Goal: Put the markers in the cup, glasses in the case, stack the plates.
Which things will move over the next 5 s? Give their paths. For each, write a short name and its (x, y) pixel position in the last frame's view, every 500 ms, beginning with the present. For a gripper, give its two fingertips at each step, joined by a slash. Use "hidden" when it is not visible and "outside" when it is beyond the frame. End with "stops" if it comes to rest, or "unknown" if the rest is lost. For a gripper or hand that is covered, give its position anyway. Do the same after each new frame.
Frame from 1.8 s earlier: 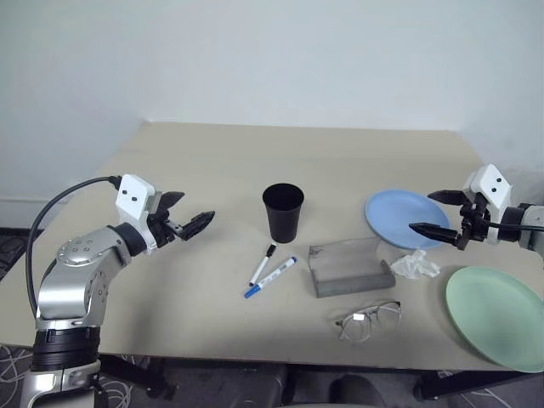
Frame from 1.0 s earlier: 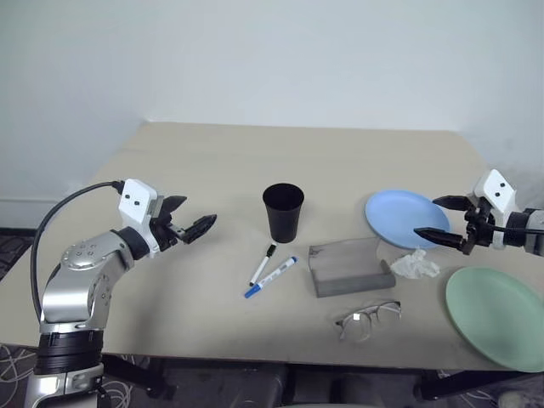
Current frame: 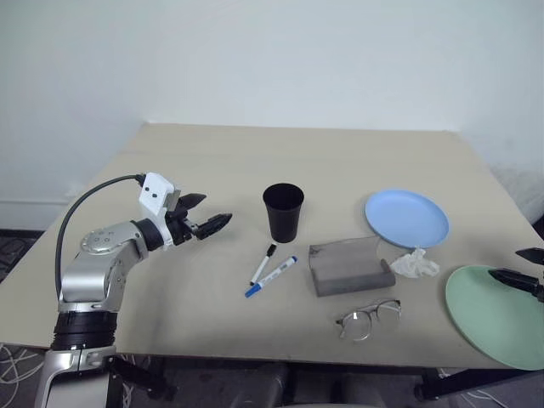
green plate: (502, 319) (502, 317) (497, 315) (486, 308) (470, 256) (417, 195) (404, 195) (403, 202) (400, 207) stops
right gripper: (515, 252)/(488, 271) (532, 297)/(507, 300) (530, 313)/(517, 308) (523, 303)/(518, 297) (513, 253)/(509, 248) (460, 195)/(457, 191) (442, 188)/(444, 198) (446, 200)/(439, 211) (452, 213)/(433, 223) (450, 227)/(423, 237) (422, 239)/(401, 257)

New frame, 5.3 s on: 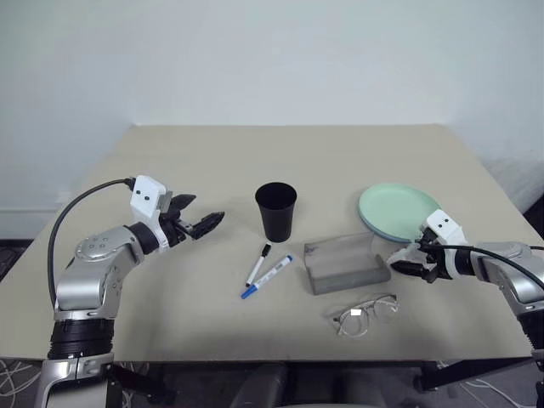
crumpled white tissue: (410, 259) (411, 257) (402, 240) (391, 219) (382, 203) stops
left gripper: (196, 196)/(224, 212) (195, 195)/(224, 211) (203, 193)/(231, 212) (213, 192)/(241, 213) (242, 195)/(266, 221) (313, 221)/(334, 254) (346, 251)/(363, 283) (363, 277)/(373, 306) (365, 283)/(375, 305) (365, 287)/(373, 306) (365, 290)/(371, 306)
right gripper: (410, 247)/(390, 265) (407, 252)/(400, 260) (407, 231)/(398, 240) (408, 205)/(393, 218) (411, 183)/(390, 202) (419, 197)/(410, 228) (420, 207)/(421, 244) (420, 209)/(422, 246) stops

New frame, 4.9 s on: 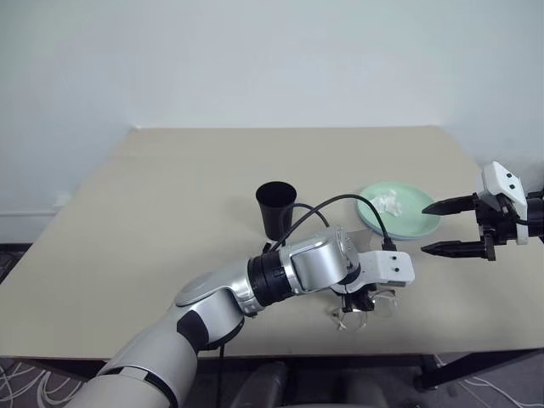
thin-framed eyeglasses: (365, 309) (367, 307) (364, 288) (355, 249) (348, 258) (343, 258) (343, 263) stops
left gripper: (365, 290)/(371, 308) (366, 293)/(371, 301) (362, 275)/(367, 282) (350, 237)/(354, 245) (346, 248)/(350, 255) (339, 247)/(343, 253) (342, 254)/(345, 261) (341, 228)/(349, 247) (338, 178)/(353, 203) (332, 209)/(337, 216) (336, 236)/(341, 244)

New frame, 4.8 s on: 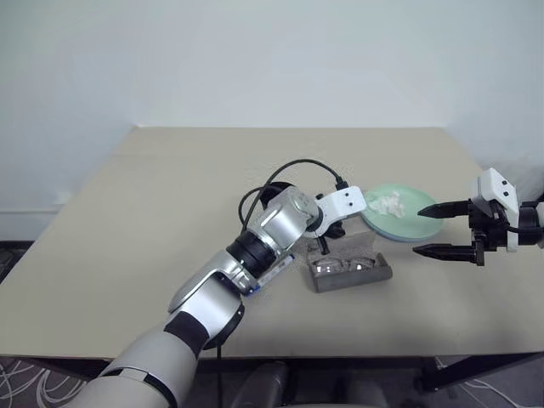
gray glasses case: (348, 263) (350, 272) (350, 272) (350, 272) (350, 272) (350, 272) (350, 272) (348, 272) (350, 272) stops
black-capped marker: hidden hidden hidden (262, 263) (262, 263) (262, 263) (257, 261) (238, 257) (222, 226) (248, 169) (274, 161)
left gripper: (337, 227)/(342, 235) (335, 250)/(339, 258) (307, 242)/(321, 258) (279, 234)/(303, 258) (253, 232)/(277, 255) (250, 237)/(270, 256) (257, 247)/(266, 254) (243, 246)/(249, 251) (229, 211)/(233, 217) (253, 153)/(258, 157) (278, 145)/(282, 148)
right gripper: (416, 213)/(412, 249) (416, 213)/(412, 249) (410, 211)/(407, 248) (403, 209)/(401, 247) (399, 209)/(398, 246) (395, 210)/(395, 247) (394, 210)/(393, 247) (394, 210)/(392, 247) (393, 210)/(392, 247) (391, 207)/(390, 244) (389, 205)/(386, 242)

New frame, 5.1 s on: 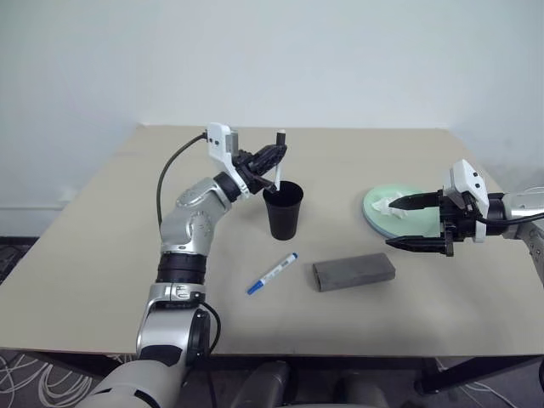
green plate: (405, 212) (405, 212) (405, 212) (405, 212) (395, 204) (384, 195) (377, 195) stops
crumpled white tissue: (389, 206) (389, 206) (389, 206) (389, 206) (381, 198) (371, 191) (364, 191) stops
gray glasses case: (354, 272) (354, 272) (354, 272) (354, 272) (349, 265) (345, 256) (337, 254) (338, 255) stops
black-capped marker: (279, 162) (290, 173) hidden hidden hidden hidden hidden hidden hidden hidden (258, 213)
blue-capped marker: (272, 274) (272, 274) (272, 274) (272, 274) (270, 270) (270, 266) (272, 260) (285, 224) (280, 181) (277, 175) (267, 207)
left gripper: (282, 145)/(286, 149) (293, 156)/(298, 159) (281, 156)/(309, 171) (283, 212)/(299, 244) (276, 248)/(295, 274) (275, 250)/(289, 269) (278, 250)/(283, 256) (291, 213)/(296, 218) (283, 169)/(289, 174) (270, 143)/(284, 150) (231, 150)/(261, 165)
right gripper: (388, 205)/(385, 241) (385, 203)/(382, 241) (385, 203)/(382, 240) (384, 202)/(381, 240) (383, 203)/(379, 239) (383, 204)/(379, 241) (383, 204)/(379, 241) (382, 205)/(379, 241) (381, 205)/(378, 241) (380, 205)/(377, 241) (373, 202)/(370, 238)

